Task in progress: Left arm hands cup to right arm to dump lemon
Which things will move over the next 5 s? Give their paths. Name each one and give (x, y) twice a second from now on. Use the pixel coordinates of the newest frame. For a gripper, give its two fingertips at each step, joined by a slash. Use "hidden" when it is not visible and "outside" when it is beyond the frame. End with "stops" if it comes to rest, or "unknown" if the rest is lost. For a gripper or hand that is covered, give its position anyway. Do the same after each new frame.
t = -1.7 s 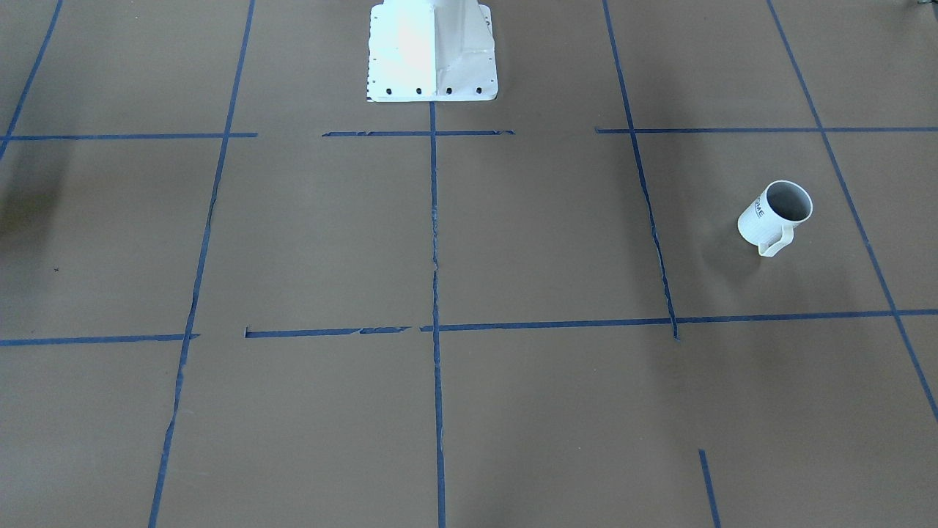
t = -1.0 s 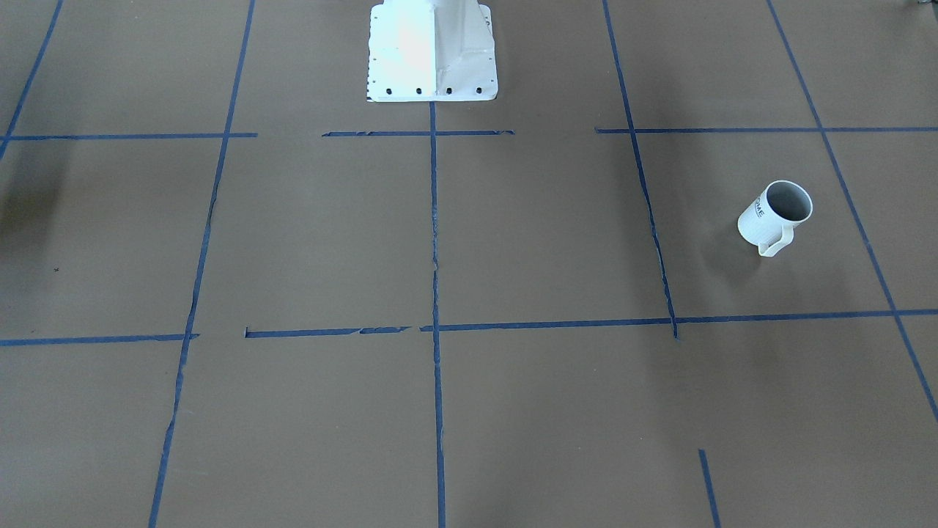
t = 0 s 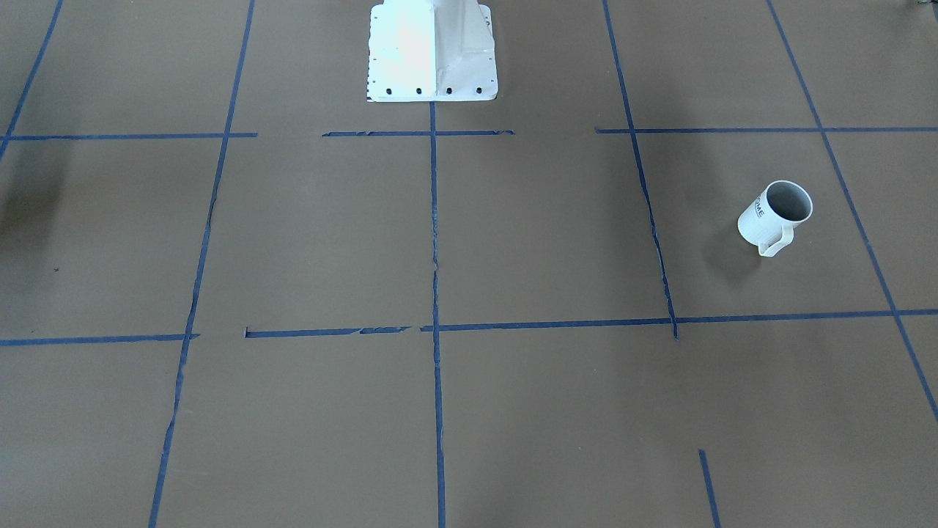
white mug: (774, 217) (774, 217) (774, 217) (774, 217) (773, 217) (772, 217) (771, 210) (726, 219) (678, 229) (622, 239) (557, 248)
robot's left gripper: outside (935, 194)/(879, 187) (866, 203)/(817, 199) (836, 209)/(789, 208) (817, 212)/(793, 211) (803, 210)/(801, 210) (803, 202)/(802, 202) (785, 206)/(783, 206) (733, 217)/(731, 217) (645, 221)/(644, 222) (584, 230)/(582, 231)
robot's right gripper: outside outside outside outside outside outside outside outside (101, 271)/(40, 316) (262, 277)/(211, 324) (380, 232)/(340, 278)

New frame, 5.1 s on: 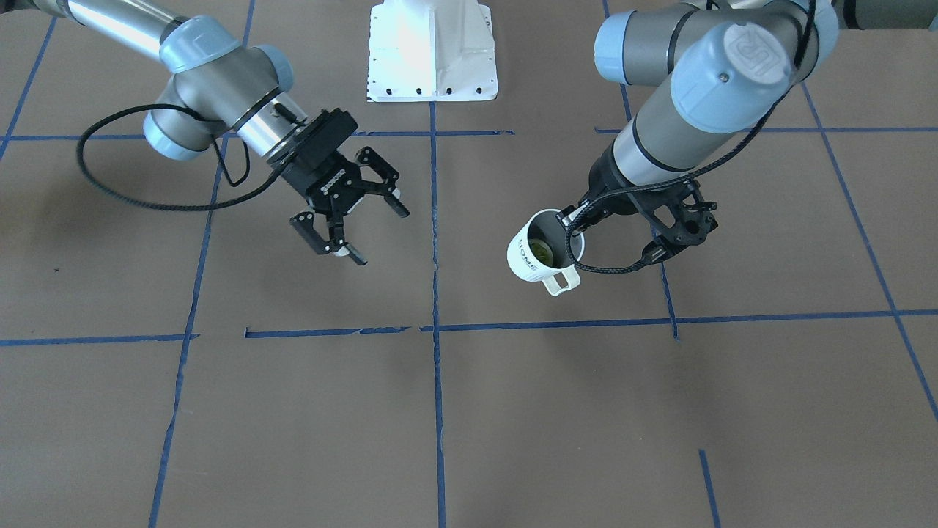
white mug: (545, 249) (496, 235) (466, 220) (452, 209) (446, 199) (442, 191) (438, 182) (433, 186) (428, 190) (369, 203) (250, 226)
yellow-green lemon: (539, 252) (490, 239) (461, 226) (447, 214) hidden hidden hidden hidden hidden (368, 212) (253, 236)
robot's left gripper: (575, 231)/(573, 232) (520, 216)/(518, 217) (489, 201)/(487, 202) (475, 191)/(473, 192) (468, 180)/(466, 181) (463, 169)/(461, 170) (459, 157)/(457, 158) (488, 145)/(454, 161) (550, 160)/(500, 180) (628, 218)/(577, 229) (711, 243)/(655, 240)
robot's right gripper: (401, 220)/(362, 265) (456, 180)/(416, 218) (461, 176)/(420, 214) (460, 176)/(419, 214) (459, 178)/(418, 215) (458, 179)/(417, 216) (458, 179)/(417, 216) (456, 181)/(418, 216) (455, 183)/(417, 218) (424, 207)/(382, 240) (307, 252)/(252, 279)

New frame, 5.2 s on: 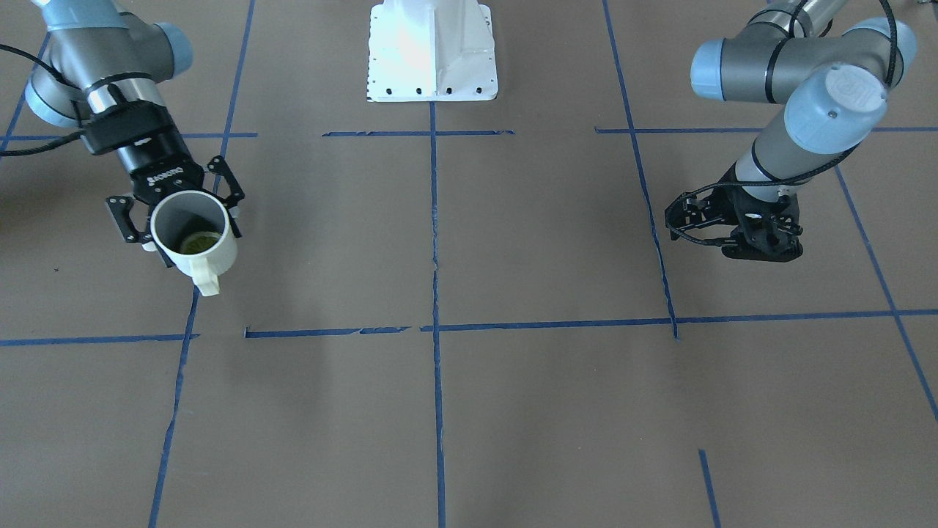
robot's left gripper: (730, 243)/(674, 239) (749, 232)/(693, 231) (744, 226)/(688, 228) (740, 223)/(685, 226) (738, 221)/(683, 224) stops
robot's right gripper: (239, 241)/(180, 267) (113, 193)/(56, 219) outside outside outside outside outside outside outside outside outside

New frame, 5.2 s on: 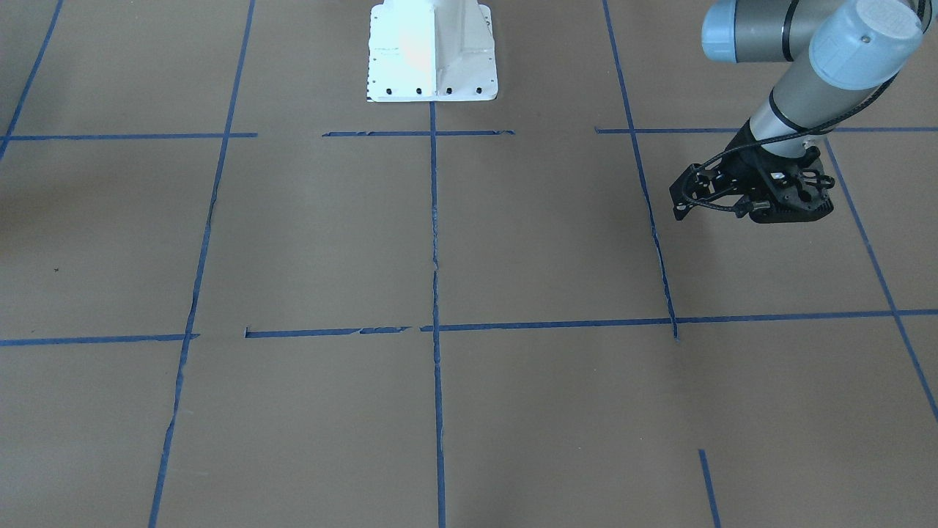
white mug: hidden hidden hidden hidden hidden hidden hidden (57, 314) (199, 286) (368, 252) (406, 236)
robot's left gripper: (734, 216)/(678, 218) (734, 217)/(678, 219) (734, 218)/(678, 220) (733, 218)/(678, 220) (733, 218)/(677, 221) (732, 217)/(676, 220) (702, 210)/(644, 213) (661, 208)/(602, 207) (630, 215)/(572, 223) (592, 212)/(533, 225) (550, 201)/(492, 213)
robot's right gripper: outside outside outside outside outside outside outside (70, 307)/(2, 342) (271, 304)/(211, 332) (400, 260)/(348, 280) (442, 234)/(393, 252)

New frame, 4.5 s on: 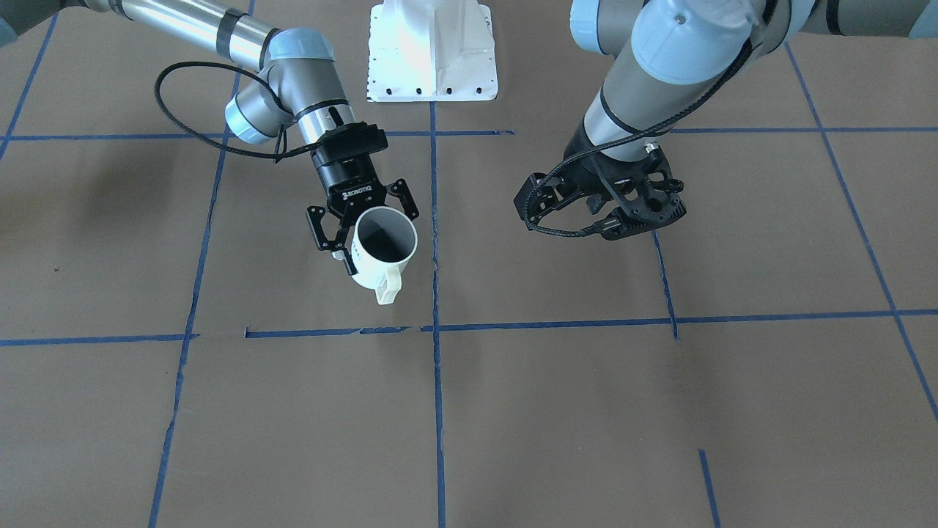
white mug: (383, 249) (408, 235) (434, 220) (444, 214) (448, 211) (452, 214) (454, 231) (456, 249) (505, 267) (589, 285) (670, 299)
robot's left gripper: (588, 211)/(530, 225) (547, 201)/(489, 212) (517, 194)/(464, 202) (501, 190)/(457, 197) (495, 192)/(457, 198) (485, 192)/(461, 196) (475, 196)/(472, 197) (473, 216)/(471, 216) (501, 275)/(499, 275) (586, 309)/(584, 310) (706, 286)/(703, 287)
robot's right gripper: (406, 256)/(355, 276) (444, 233)/(395, 251) (462, 224)/(413, 243) (468, 218)/(420, 238) (475, 211)/(428, 231) (475, 210)/(428, 231) (476, 208)/(424, 230) (474, 209)/(422, 231) (473, 209)/(421, 231) (475, 207)/(424, 229) (458, 239)/(407, 264)

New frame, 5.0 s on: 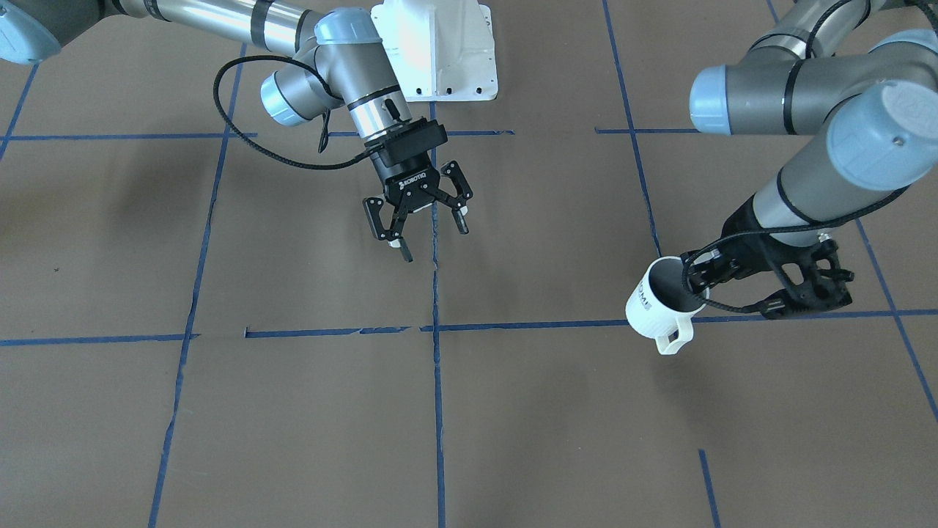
white mug: (665, 302) (717, 268) (770, 233) (792, 220) (786, 227) (781, 233) stops
robot's left gripper: (698, 291)/(695, 291) (776, 247)/(774, 247) (821, 212)/(818, 212) (824, 212)/(822, 212) (819, 224)/(817, 224) (807, 225)/(805, 225) (821, 220)/(796, 219) outside/(883, 191) outside outside outside
robot's right gripper: (463, 233)/(412, 259) (379, 286)/(321, 309) (265, 302)/(202, 323) (118, 299)/(48, 324) (41, 284)/outside (16, 274)/outside outside outside outside outside outside

